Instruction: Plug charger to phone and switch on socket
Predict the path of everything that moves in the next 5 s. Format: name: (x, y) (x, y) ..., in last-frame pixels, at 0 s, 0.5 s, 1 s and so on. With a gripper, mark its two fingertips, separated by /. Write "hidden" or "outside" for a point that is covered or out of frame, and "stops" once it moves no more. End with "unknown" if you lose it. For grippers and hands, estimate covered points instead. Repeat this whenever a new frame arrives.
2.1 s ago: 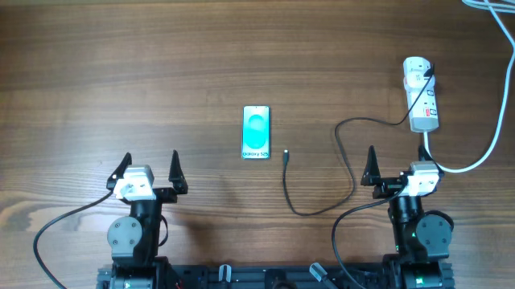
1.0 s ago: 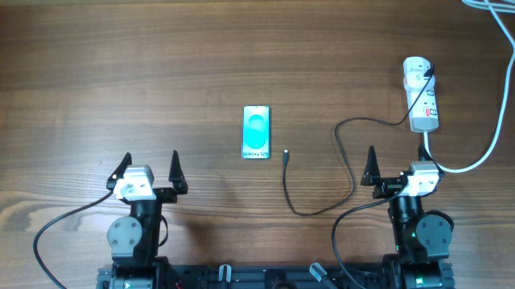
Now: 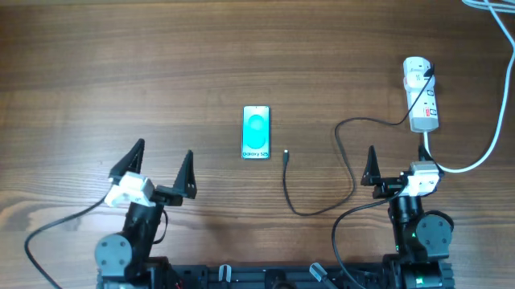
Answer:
robot's left gripper: (143, 139)/(188, 150) (179, 102)/(213, 114) (198, 96)/(237, 95) (221, 100)/(266, 95) (235, 107)/(275, 105) (237, 116)/(275, 115) (238, 124)/(275, 125) (238, 130)/(274, 130) (239, 130)/(274, 130) (239, 132)/(273, 132) (242, 132)/(269, 132)

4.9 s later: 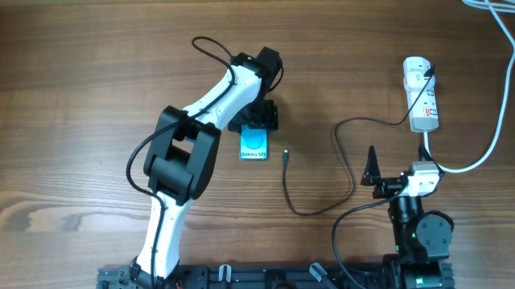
blue-screen smartphone: (253, 132) (254, 133) (270, 128) (285, 104) (276, 85) (269, 82) (263, 78) stops
robot's left gripper: (242, 132)/(269, 132) (243, 133)/(269, 133) (260, 128)/(285, 120) (286, 111)/(297, 87) (275, 95)/(279, 67) (275, 96)/(279, 66) (260, 88)/(262, 58) stops
robot's right gripper: (372, 147)/(418, 145) (372, 147)/(418, 145) (372, 147)/(418, 145) (372, 147)/(418, 145) (372, 147)/(418, 145) (372, 147)/(418, 145) (372, 147)/(418, 145) (369, 148)/(415, 145) (347, 162)/(367, 147) (350, 133)/(382, 119) (317, 112)/(345, 106)

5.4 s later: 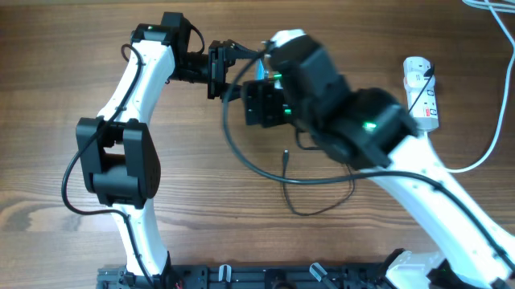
robot's left gripper: (259, 88)/(262, 58) (259, 90)/(261, 60) (259, 90)/(261, 60) (259, 90)/(261, 60) (259, 90)/(261, 59) (259, 90)/(261, 59) (259, 90)/(261, 59) (258, 89)/(260, 58) (258, 91)/(260, 53) (259, 79)/(259, 65) (259, 73)/(259, 72)
robot's right gripper: (244, 91)/(285, 84) (256, 82)/(279, 82) (251, 83)/(274, 83) (250, 85)/(270, 84) (253, 80)/(271, 79) (255, 79)/(271, 79) (255, 80)/(270, 79) (262, 78)/(264, 78) (262, 73)/(263, 74) (266, 77)/(267, 78) (266, 52)/(289, 95)

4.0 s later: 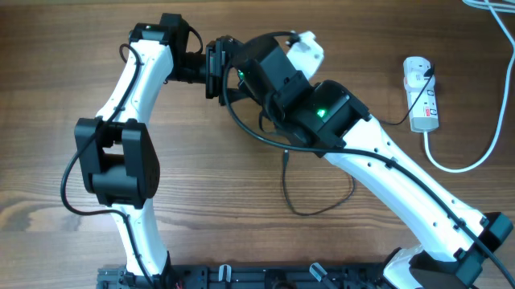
blue-screen smartphone: hidden hidden hidden (246, 70) (213, 75) (196, 80) (201, 83) (201, 83) (201, 83) (201, 83) (230, 57)
black charger cable: (344, 158) (344, 158) (344, 158) (344, 158) (344, 158) (344, 158) (344, 158) (344, 158) (344, 158) (344, 158) (334, 149)
robot's left gripper: (258, 91)/(260, 53) (259, 79)/(259, 65) (259, 73)/(259, 72) (245, 69)/(246, 68) (195, 75)/(195, 74) (195, 81)/(195, 80) (198, 81)/(198, 81) (197, 81)/(198, 81) (197, 81)/(198, 81) (197, 81)/(198, 81) (229, 60)/(230, 60)
robot's right gripper: (262, 73)/(263, 74) (266, 77)/(267, 78) (266, 52)/(289, 95) (295, 114)/(344, 117) (278, 149)/(310, 152) (279, 164)/(301, 167) (277, 166)/(293, 167) (281, 165)/(292, 166) (285, 165)/(290, 166) (287, 166)/(288, 166) (261, 155)/(262, 155)

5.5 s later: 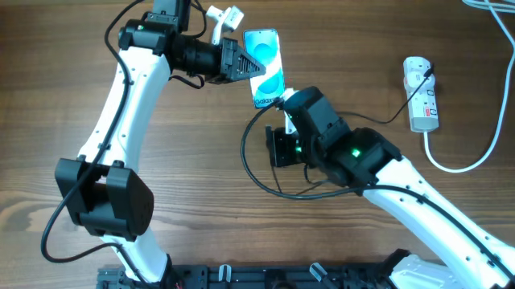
blue-screen smartphone: (265, 68) (266, 68) (266, 69) (267, 69) (267, 70) (267, 71) (267, 71) (262, 75) (257, 80) (251, 85) (265, 114)
robot's left gripper: (264, 71)/(264, 71) (264, 71)/(265, 71) (265, 71)/(265, 71) (265, 71)/(265, 71) (265, 73)/(265, 73) (265, 73)/(266, 73) (266, 73)/(266, 73) (264, 75)/(264, 75) (262, 76)/(263, 76) (250, 88)/(250, 88) (267, 117)/(267, 117)
robot's right gripper: (270, 142)/(270, 142) (273, 133)/(273, 133) (275, 133)/(275, 133) (274, 132)/(275, 132) (274, 130)/(275, 130) (274, 130)/(275, 130) (273, 130)/(273, 130) (272, 130)/(273, 130) (264, 123)/(277, 120) (263, 134)/(305, 131) (265, 145)/(307, 144)

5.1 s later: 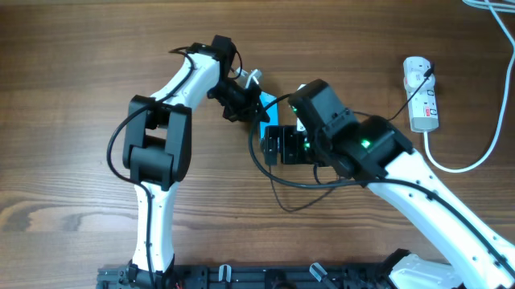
robot's left gripper: (269, 121)/(269, 121) (269, 124)/(272, 123) (244, 126)/(274, 120) (183, 68)/(228, 57) (178, 68)/(223, 55) stops
robot's right gripper: (263, 146)/(305, 145) (260, 149)/(301, 148) (296, 135)/(337, 141) (408, 71)/(449, 91) (458, 86)/(495, 108) (445, 90)/(480, 108) (442, 87)/(476, 105) (435, 92)/(466, 110) (433, 91)/(463, 110) (431, 92)/(460, 111) (440, 87)/(472, 108)

